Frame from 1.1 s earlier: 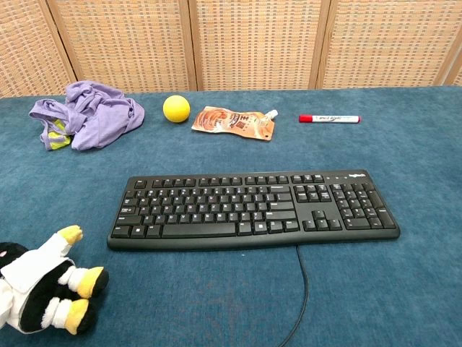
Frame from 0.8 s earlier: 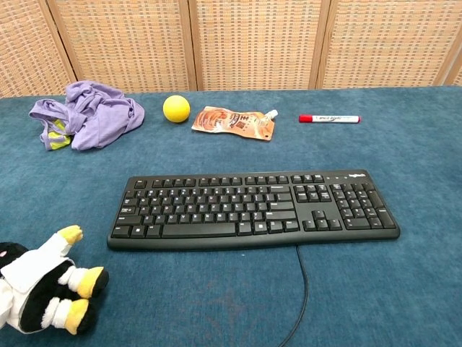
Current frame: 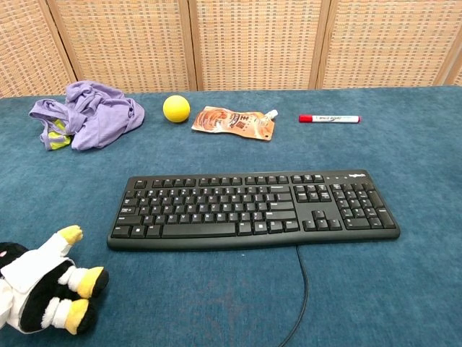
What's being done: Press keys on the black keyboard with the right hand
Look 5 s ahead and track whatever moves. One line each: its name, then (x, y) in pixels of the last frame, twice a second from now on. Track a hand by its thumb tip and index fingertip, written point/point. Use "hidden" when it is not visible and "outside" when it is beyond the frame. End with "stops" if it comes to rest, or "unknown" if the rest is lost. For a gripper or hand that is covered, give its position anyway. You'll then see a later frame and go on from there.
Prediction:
silver five-fingered robot hand: outside outside outside (435, 142)/(407, 81) (375, 171)/(331, 120) (345, 197)/(305, 149) (332, 204)/(293, 159) (327, 204)/(289, 165) (322, 196)/(289, 168) (316, 188)/(286, 173) (311, 190)/(281, 177)

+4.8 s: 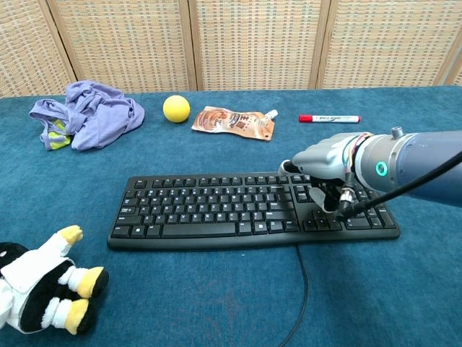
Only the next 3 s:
silver five-fingered robot hand: (310, 190)/(281, 176) (311, 191)/(282, 178) (312, 193)/(283, 180) (313, 184)/(284, 171) (349, 144)/(313, 120) (441, 122)/(401, 92) outside

